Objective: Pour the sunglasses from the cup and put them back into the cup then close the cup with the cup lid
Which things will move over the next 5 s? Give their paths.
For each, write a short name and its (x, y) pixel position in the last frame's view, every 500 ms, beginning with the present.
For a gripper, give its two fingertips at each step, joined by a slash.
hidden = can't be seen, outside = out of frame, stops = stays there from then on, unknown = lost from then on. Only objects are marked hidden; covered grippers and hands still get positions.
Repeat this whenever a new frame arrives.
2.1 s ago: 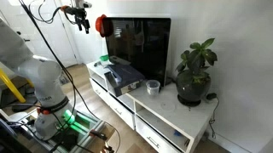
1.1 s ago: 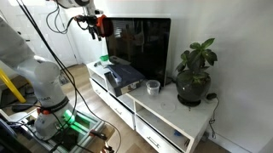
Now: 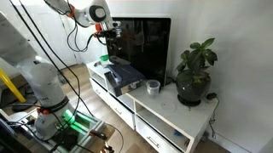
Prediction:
gripper: (121, 52)/(115, 52) (136, 67)/(131, 65) (144, 76)/(136, 72) (147, 76)/(139, 72) (153, 82)/(145, 78) (153, 84)/(147, 81) (152, 83)/(146, 80) (152, 86)/(148, 84) (151, 85)/(151, 85) (148, 82)/(148, 82) (148, 79)/(148, 79)

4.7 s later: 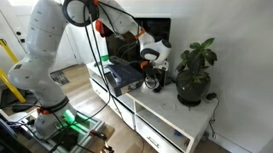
clear plastic cup: (148, 86) (148, 86) (148, 86) (148, 86) (147, 85) (145, 83) (143, 81) (143, 81) (140, 80) (142, 82) (145, 82)
white-framed sunglasses: (148, 88) (148, 88) (148, 88) (148, 88) (146, 86) (144, 83) (142, 81) (142, 82) (140, 80) (142, 83) hidden

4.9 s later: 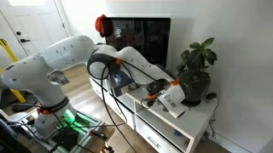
clear plastic cup: (145, 82) hidden hidden hidden hidden hidden hidden (142, 82) (144, 83) (147, 85) (150, 86)
gripper: (147, 80)/(147, 79) (149, 79)/(149, 78) (149, 75)/(149, 75) (149, 75)/(149, 75) (150, 77)/(150, 76) (151, 77)/(151, 76) (151, 73)/(151, 72) (146, 73)/(146, 72) (145, 80)/(145, 79) (147, 84)/(146, 84) (146, 82)/(145, 82)

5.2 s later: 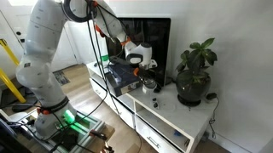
gripper: (145, 83)/(144, 82) (148, 80)/(141, 77) (150, 81)/(140, 77) (151, 80)/(140, 76) (152, 84)/(142, 79) (161, 94)/(150, 91) (162, 98)/(153, 96) (160, 100)/(154, 99) (158, 102)/(156, 102) (160, 102)/(153, 101) (157, 102)/(156, 102)

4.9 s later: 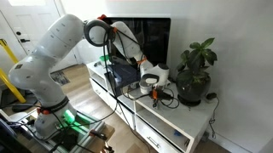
white-framed sunglasses: (156, 103) (157, 102) (157, 96) (155, 87) (149, 81) (146, 80) (147, 84) (146, 87) stops
gripper: (157, 102)/(155, 102) (158, 101)/(157, 100) (158, 95)/(157, 95) (154, 84)/(153, 84) (148, 78)/(147, 78) (146, 78)/(145, 78) (147, 80)/(146, 81) (147, 80)/(146, 81) (148, 79)/(145, 81) (157, 85)/(147, 86) (166, 94)/(154, 92)

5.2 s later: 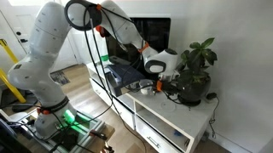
clear round cup lid: (168, 106) (168, 106) (168, 106) (168, 106) (167, 105) (166, 101) (164, 97) (157, 87) (147, 81) (144, 81) (145, 82)
gripper: (168, 98)/(156, 95) (169, 99)/(158, 96) (172, 109)/(161, 103) (173, 113)/(164, 106) (172, 114)/(168, 110) (170, 110)/(169, 110) (173, 102)/(172, 102) (165, 89)/(165, 88) (154, 81)/(154, 81) (151, 83)/(151, 83) (152, 84)/(151, 84)

